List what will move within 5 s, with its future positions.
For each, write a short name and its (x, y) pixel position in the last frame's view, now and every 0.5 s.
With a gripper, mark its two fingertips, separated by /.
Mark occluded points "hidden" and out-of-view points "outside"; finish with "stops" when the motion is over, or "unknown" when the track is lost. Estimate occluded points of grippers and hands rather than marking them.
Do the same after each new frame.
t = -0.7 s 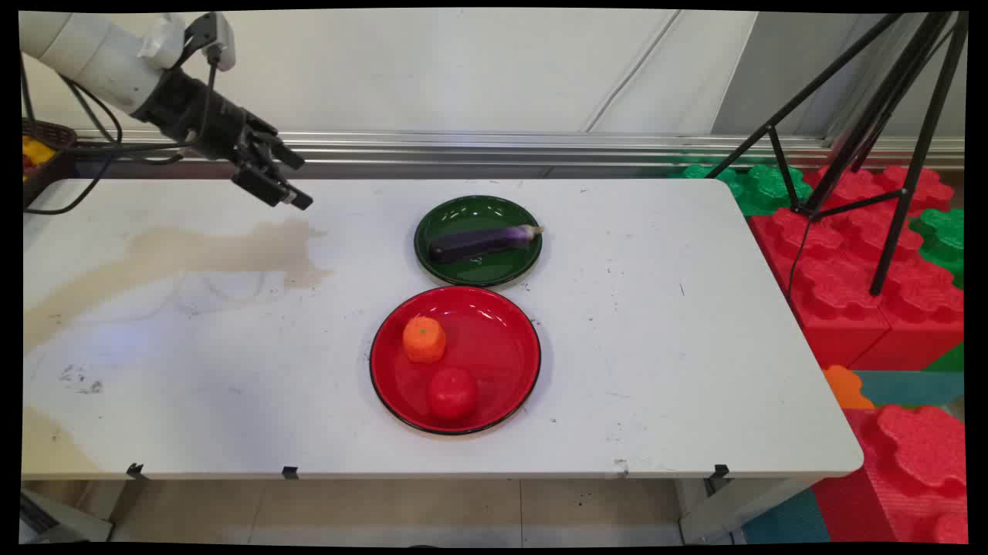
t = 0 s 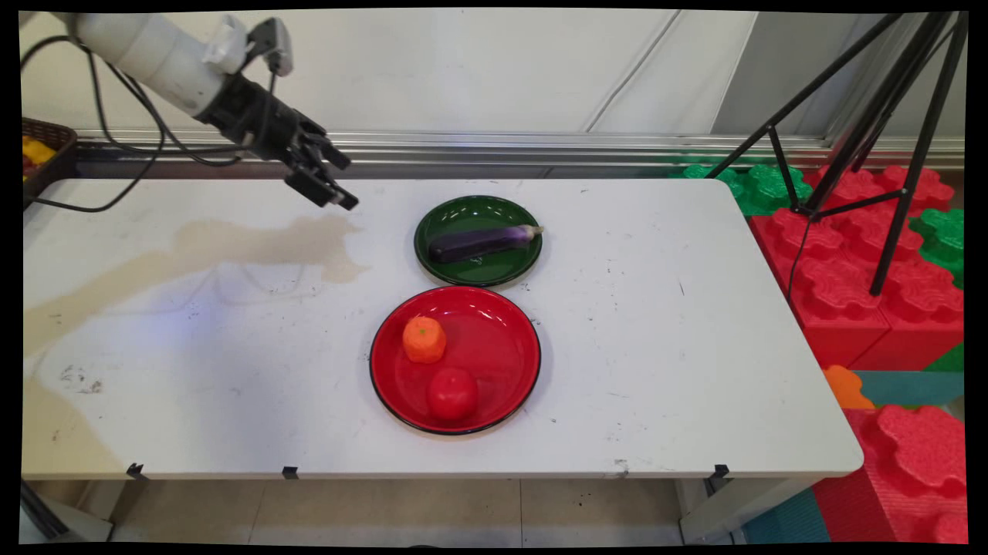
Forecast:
purple eggplant: (482, 242) (482, 242) (482, 242) (482, 242) (482, 242) (482, 241) (483, 231) (478, 221) (450, 213) (423, 206) (391, 203)
black robot gripper: (354, 204)/(346, 163) (387, 217)/(381, 177) (421, 230)/(415, 190) (437, 246)/(434, 209) (446, 256)/(443, 221) (454, 255)/(452, 226) (455, 245)/(452, 221) (449, 236)/(446, 216) (420, 228)/(417, 207) (391, 220)/(387, 198) (357, 216)/(354, 193)

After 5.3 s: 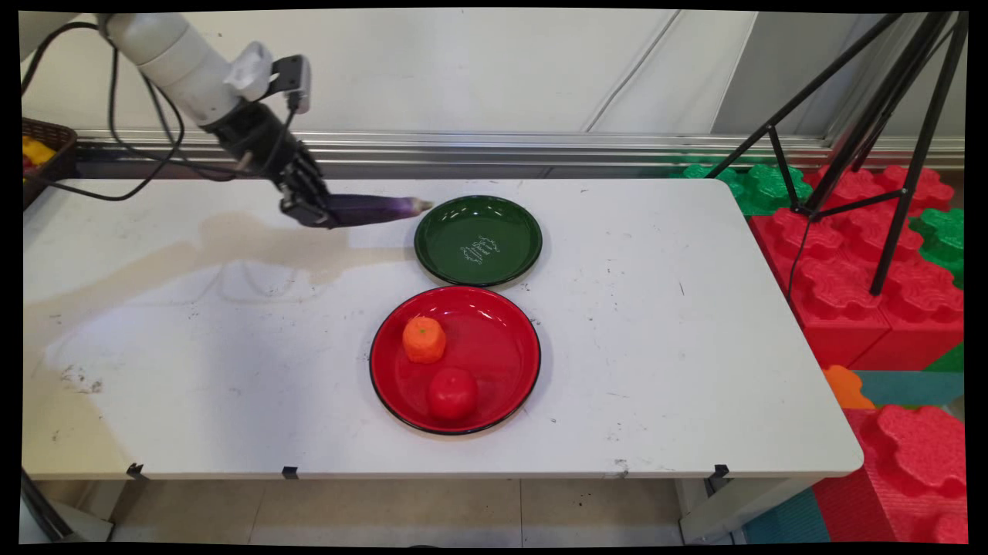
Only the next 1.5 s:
purple eggplant: (363, 210) (327, 223) (318, 236) (319, 250)
black robot gripper: (329, 222)/(326, 197) (294, 234)/(293, 209) (289, 248)/(287, 225) (294, 264)/(294, 239)

